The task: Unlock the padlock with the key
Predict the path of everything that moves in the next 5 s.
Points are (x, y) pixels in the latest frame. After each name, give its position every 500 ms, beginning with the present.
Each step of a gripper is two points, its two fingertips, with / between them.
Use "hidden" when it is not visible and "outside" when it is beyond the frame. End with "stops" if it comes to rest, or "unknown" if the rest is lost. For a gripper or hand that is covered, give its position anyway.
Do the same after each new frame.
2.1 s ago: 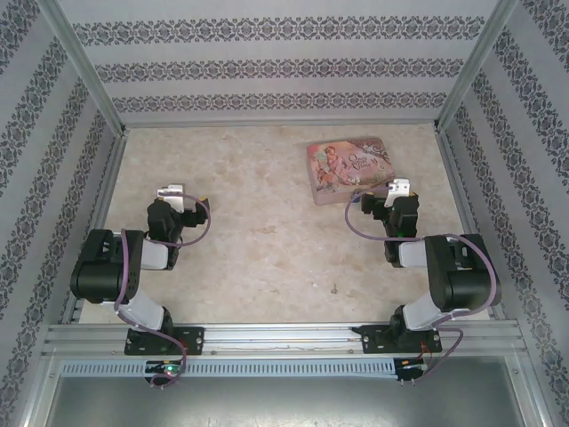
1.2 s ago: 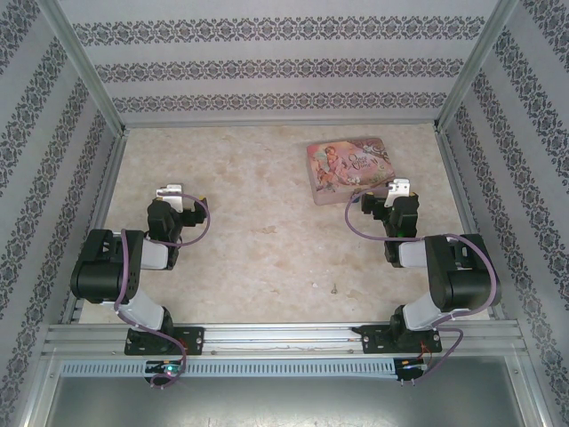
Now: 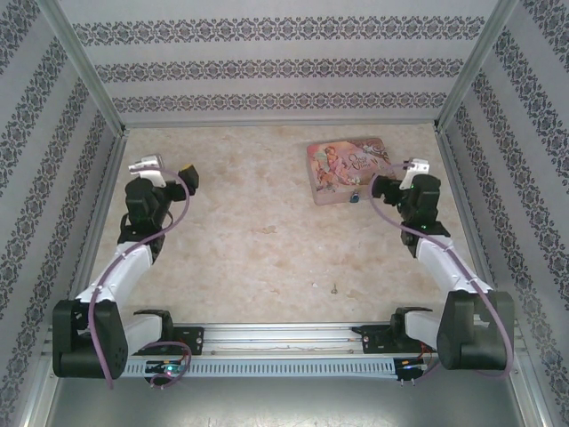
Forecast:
pink illustrated tin box: (351, 170) (351, 170) (351, 170) (350, 171) (340, 178) (309, 197) (291, 209) (284, 212) stops
small blue padlock: (355, 197) (354, 197) (354, 197) (353, 197) (343, 205) (306, 227) (282, 239) (272, 241) stops
robot's left gripper: (159, 172)/(189, 167) (239, 182)/(263, 176) (294, 177)/(316, 169) (310, 170)/(331, 161) (301, 178)/(322, 168) (270, 193)/(292, 183) (253, 198)/(276, 187) (244, 194)/(266, 183) (218, 184)/(242, 175) (222, 230)/(245, 226) (248, 253)/(272, 250)
robot's right gripper: (379, 175)/(410, 180) (380, 174)/(403, 187) (380, 161)/(400, 175) (374, 160)/(392, 175) (361, 169)/(380, 182) (325, 203)/(347, 211) (302, 227)/(326, 231) (293, 232)/(317, 235) (301, 232)/(328, 232) (326, 251)/(344, 254) (333, 284)/(346, 287)

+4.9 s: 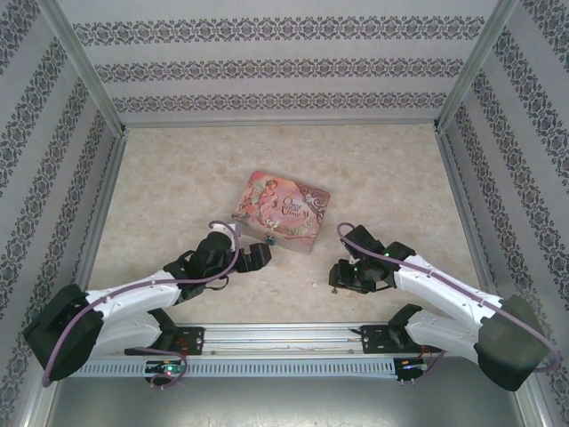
small metal key: (334, 289) (334, 289) (334, 289) hidden hidden hidden hidden hidden hidden (299, 230) (297, 227)
robot's left gripper: (245, 253)/(269, 250) (253, 248)/(277, 246) (252, 247)/(276, 244) (251, 246)/(275, 243) (251, 245)/(275, 243) (250, 244)/(274, 241) (243, 238)/(268, 236) (232, 229)/(257, 226) (246, 217)/(261, 212) (278, 219)/(288, 216) (291, 214)/(299, 211)
robot's right gripper: (334, 282)/(346, 285) (334, 285)/(345, 288) (333, 289)/(342, 292) (335, 290)/(342, 292) (330, 292)/(337, 293) (331, 293)/(336, 294) (335, 290)/(335, 290) (336, 253)/(336, 253) (311, 231)/(312, 231) (301, 230)/(301, 230) (298, 226)/(298, 225)

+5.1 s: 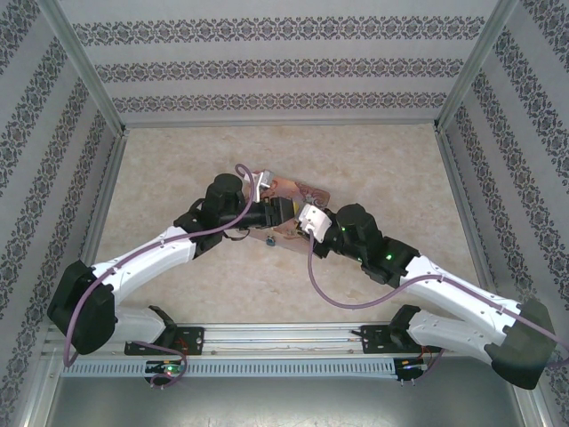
small metal key: (296, 226) (303, 219) (309, 213) (309, 218) (300, 217) (293, 216) (294, 214) (298, 211) (298, 214) (296, 214) (291, 213)
robot's left gripper: (292, 212)/(300, 210) (293, 213)/(298, 212) (293, 212)/(293, 212) (291, 211)/(291, 211) (292, 213)/(292, 213) (292, 213)/(292, 213) (290, 213)/(293, 213) (258, 204)/(274, 208) (236, 229)/(258, 232) (242, 240)/(261, 243) (238, 236)/(258, 238)
robot's right gripper: (298, 224)/(298, 224) (297, 221)/(297, 221) (302, 217)/(304, 214) (310, 219)/(316, 209) (300, 222)/(303, 216) (294, 221)/(295, 219) (294, 221)/(294, 221) (302, 215)/(302, 215) (302, 218)/(302, 218) (298, 216)/(298, 216) (293, 216)/(293, 216)

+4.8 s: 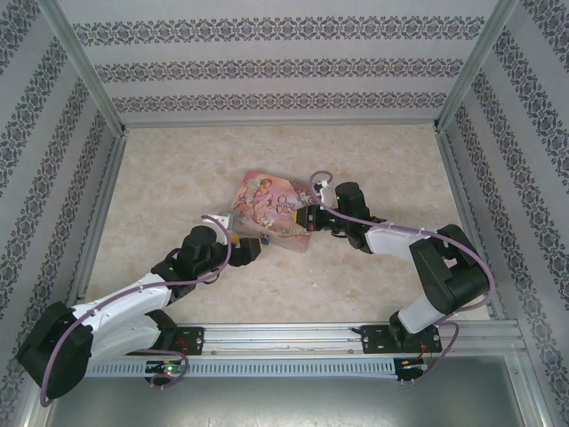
pink illustrated tin box: (276, 211) (276, 211) (276, 211) (276, 210) (276, 209) (276, 209) (277, 209) (282, 208) (286, 210) (293, 209) (295, 209)
small blue padlock: (265, 239) (264, 239) hidden hidden hidden hidden hidden hidden (281, 238) (285, 238) (286, 238)
small metal key: (292, 213) (291, 213) (290, 213) (290, 212) (290, 211) (290, 211) (291, 212) (298, 218) (303, 251) (303, 257) (297, 253)
robot's left gripper: (240, 237)/(259, 241) (244, 242)/(262, 243) (255, 239)/(271, 241) (258, 238)/(272, 241) (262, 239)/(274, 242) (266, 239)/(275, 241) (268, 238)/(273, 238) (275, 237)/(280, 237) (278, 238)/(281, 237) (282, 239)/(285, 238) (282, 239)/(286, 238)
robot's right gripper: (293, 216)/(293, 216) (292, 216)/(293, 216) (292, 216)/(292, 216) (292, 215)/(292, 215) (292, 214)/(292, 214) (291, 214)/(292, 214) (292, 213)/(292, 213) (301, 217)/(301, 217) (305, 259)/(305, 259) (305, 260)/(305, 260) (300, 258)/(300, 258)

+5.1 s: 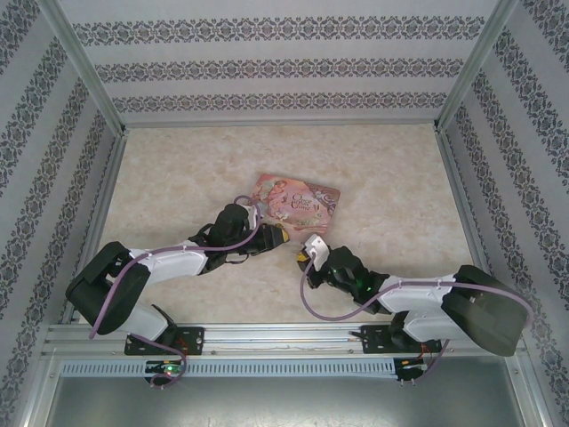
pink illustrated tin box: (295, 209) (295, 209) (295, 209) (294, 207) (290, 203) (283, 199) (282, 199) (280, 202) (277, 204) (275, 206) (273, 208)
small blue padlock: (286, 238) (286, 238) (286, 238) (286, 237) (284, 234) (281, 231) hidden hidden (269, 239) stops
small metal key: (296, 253) (293, 248) (292, 245) (290, 243) (287, 239) (283, 236) (282, 240) (279, 242) (276, 243) stops
robot's left gripper: (282, 239)/(286, 238) (283, 239)/(286, 238) (283, 240)/(286, 238) (283, 239)/(287, 238) (282, 236)/(285, 234) (278, 236)/(281, 234) (279, 237)/(284, 235) (273, 240)/(283, 235) (258, 238)/(269, 232) (240, 249)/(248, 241) (243, 255)/(250, 246)
robot's right gripper: (298, 256)/(298, 256) (297, 251)/(297, 251) (296, 248)/(296, 248) (294, 245)/(294, 245) (288, 240)/(289, 240) (284, 240)/(284, 240) (284, 243)/(285, 243) (281, 245)/(281, 245) (278, 245)/(279, 245) (276, 247)/(276, 247) (274, 249)/(274, 249)

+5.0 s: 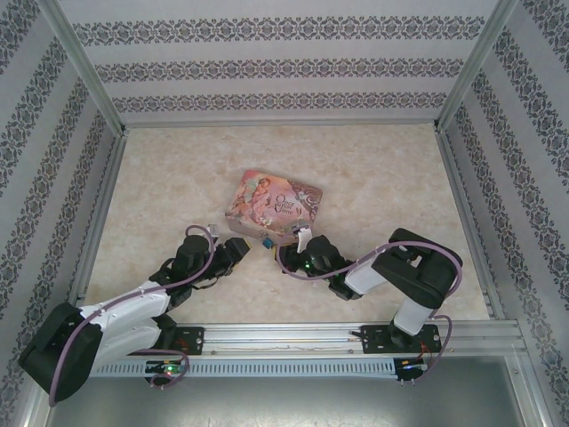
small blue padlock: (268, 242) (266, 242) (266, 242) (266, 242) (266, 243) (267, 241) (265, 238) (262, 232) (261, 231) (259, 232) (256, 232)
small metal key: (273, 246) (271, 247) (271, 247) (271, 247) (271, 248) (271, 246) (268, 244) (266, 238) (266, 237) (264, 237) (261, 238)
robot's left gripper: (243, 255)/(250, 246) (245, 253)/(252, 244) (249, 251)/(254, 242) (256, 247)/(261, 238) (266, 245)/(270, 238) (267, 239)/(268, 237) (263, 237)/(263, 236) (258, 228)/(259, 227) (260, 228)/(261, 227) (251, 233)/(252, 231) (253, 231)/(253, 229)
robot's right gripper: (274, 249)/(274, 249) (272, 249)/(272, 249) (272, 249)/(272, 249) (271, 249)/(271, 249) (272, 249)/(272, 249) (273, 247)/(274, 247) (280, 237)/(287, 236) (296, 237)/(311, 224) (296, 239)/(318, 211) (290, 244)/(302, 217) (275, 243)/(278, 225)

